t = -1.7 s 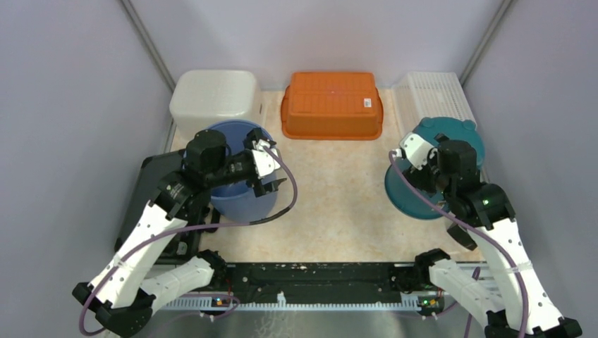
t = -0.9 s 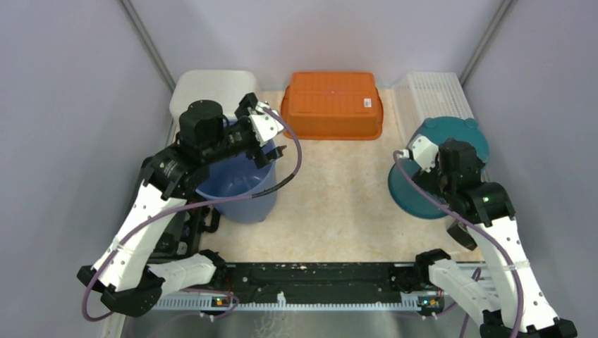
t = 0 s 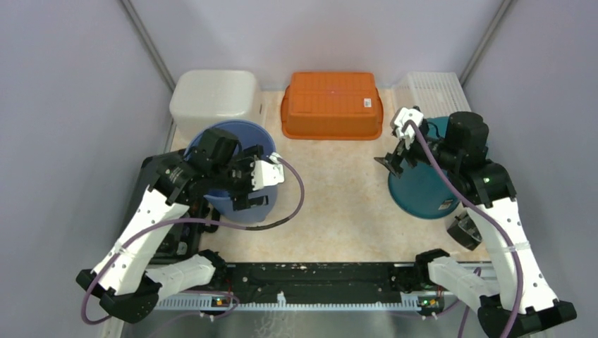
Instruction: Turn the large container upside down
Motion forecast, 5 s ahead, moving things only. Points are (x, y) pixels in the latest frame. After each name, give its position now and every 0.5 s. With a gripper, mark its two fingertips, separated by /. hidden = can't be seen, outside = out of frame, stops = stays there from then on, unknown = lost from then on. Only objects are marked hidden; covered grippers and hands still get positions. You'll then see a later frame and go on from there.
large blue bucket: (237, 172) (267, 170) (297, 168) (309, 170) (313, 171) (314, 169) (310, 170) (298, 172) (292, 177) stops
robot's left gripper: (257, 169)/(261, 200) (267, 188)/(267, 193) (291, 194)/(290, 196) (301, 194)/(301, 196) (306, 190)/(306, 192) (310, 176)/(308, 187) (304, 146)/(302, 183) (269, 89)/(292, 121) (262, 80)/(291, 102) (226, 77)/(259, 85) (220, 116)/(250, 126)
robot's right gripper: (375, 156)/(392, 127) (360, 166)/(369, 133) (355, 173)/(355, 141) (348, 182)/(344, 155) (342, 178)/(340, 167) (343, 180)/(342, 178) (334, 181)/(333, 180) (322, 166)/(322, 166) (320, 165)/(320, 164) (322, 159)/(322, 158) (326, 158)/(326, 158)

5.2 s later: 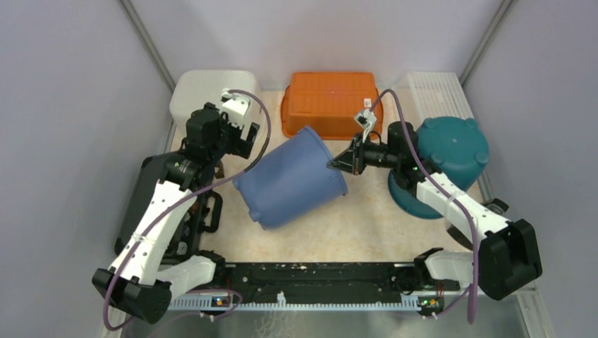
robot's left gripper: (222, 125)/(250, 137) (224, 133)/(250, 148) (224, 141)/(250, 156) (230, 145)/(255, 161) (235, 143)/(258, 160) (237, 141)/(260, 158) (242, 125)/(265, 145) (262, 128)/(279, 152) (269, 131)/(283, 156) stops
robot's right gripper: (329, 163)/(329, 163) (327, 167)/(331, 162) (323, 160)/(330, 150) (319, 150)/(326, 141) (318, 141)/(322, 137) (321, 142)/(321, 141) (319, 146)/(319, 145) (322, 150)/(323, 150) stops

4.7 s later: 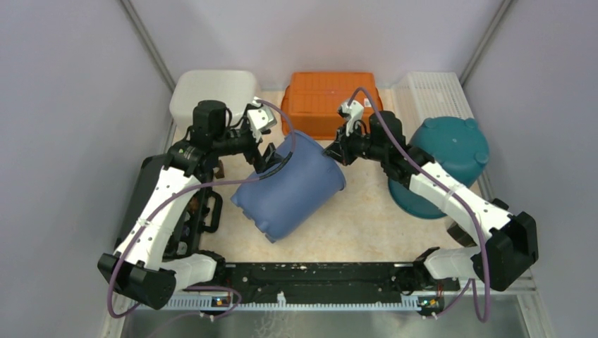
large blue bucket: (289, 185) (290, 185) (291, 185) (293, 185) (295, 186) stops
robot's left gripper: (271, 132)/(284, 158) (271, 132)/(284, 158) (272, 128)/(285, 154) (272, 125)/(285, 152) (270, 123)/(284, 149) (266, 117)/(282, 142) (260, 112)/(279, 135) (256, 109)/(277, 131) (269, 141)/(282, 165) (272, 150)/(282, 175) (274, 155)/(283, 180)
robot's right gripper: (324, 150)/(325, 150) (325, 150)/(326, 149) (326, 149)/(327, 149) (326, 147)/(326, 147) (326, 145)/(326, 145) (327, 150)/(327, 150) (328, 148)/(328, 148) (336, 142)/(337, 142) (332, 153)/(337, 149) (333, 148)/(338, 143) (330, 146)/(331, 145)

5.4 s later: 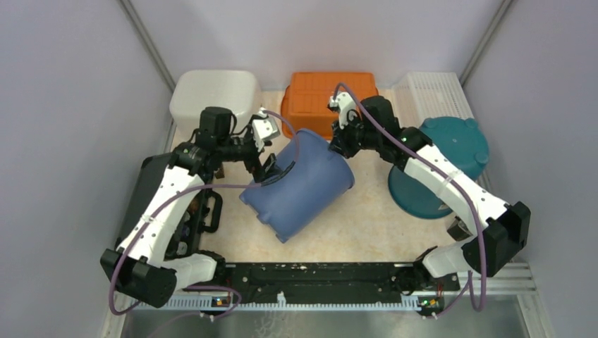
large blue bucket: (298, 184) (304, 178) (311, 171) (317, 162) (313, 162) (314, 160) (316, 157) stops
robot's left gripper: (272, 145)/(283, 170) (268, 117)/(283, 143) (260, 103)/(281, 124) (256, 105)/(277, 126) (258, 136)/(264, 165) (258, 161)/(259, 188) (261, 151)/(268, 177) (263, 152)/(271, 179) (265, 154)/(272, 180) (267, 153)/(273, 181) (271, 154)/(273, 182)
robot's right gripper: (330, 146)/(331, 145) (340, 139)/(340, 138) (347, 137)/(348, 136) (354, 131)/(354, 131) (343, 134)/(348, 132) (343, 133)/(349, 130) (343, 126)/(346, 125) (343, 124)/(345, 123) (344, 124)/(345, 123) (340, 121)/(342, 121) (340, 121)/(342, 120)

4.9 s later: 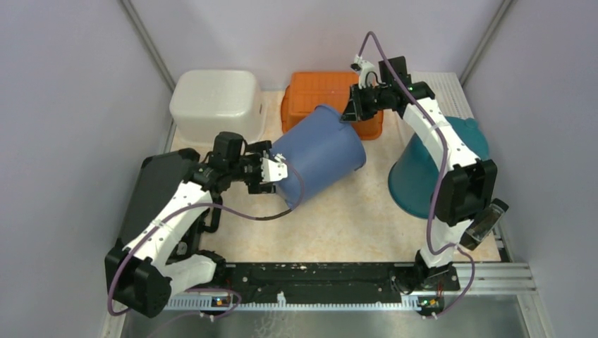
robot's left gripper: (270, 153)/(273, 182) (274, 157)/(273, 185) (275, 155)/(278, 183) (282, 153)/(286, 182) (289, 145)/(293, 176) (281, 149)/(285, 180) (274, 159)/(276, 190) (267, 175)/(265, 205) (264, 166)/(270, 194) (266, 159)/(273, 178) (271, 173)/(273, 180)

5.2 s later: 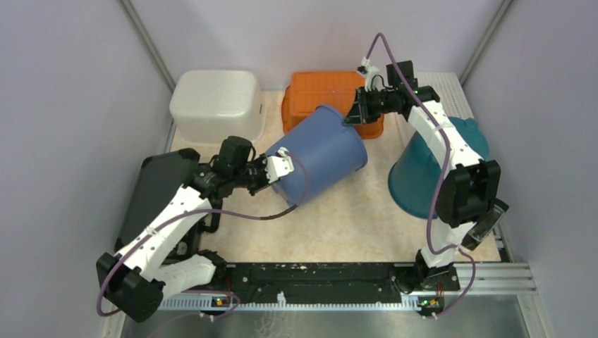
large blue bucket: (317, 156) (304, 163) (293, 169) (295, 168) (292, 166) (292, 166) (292, 166) (293, 162) (296, 154) (301, 152) (304, 149)
robot's left gripper: (273, 175)/(275, 182) (267, 180)/(271, 191) (268, 143)/(277, 176) (255, 162)/(256, 193) (253, 168)/(252, 198) (255, 167)/(253, 197) (255, 169)/(254, 199) (260, 171)/(259, 201) (258, 163)/(260, 194) (248, 136)/(260, 166) (242, 127)/(260, 153)
robot's right gripper: (341, 125)/(343, 124) (336, 130)/(338, 129) (328, 147)/(332, 144) (328, 144)/(334, 139) (320, 138)/(327, 131) (309, 128)/(314, 122) (309, 122)/(310, 121) (313, 124)/(314, 124) (332, 119)/(332, 119) (337, 120)/(338, 120) (343, 113)/(343, 113)

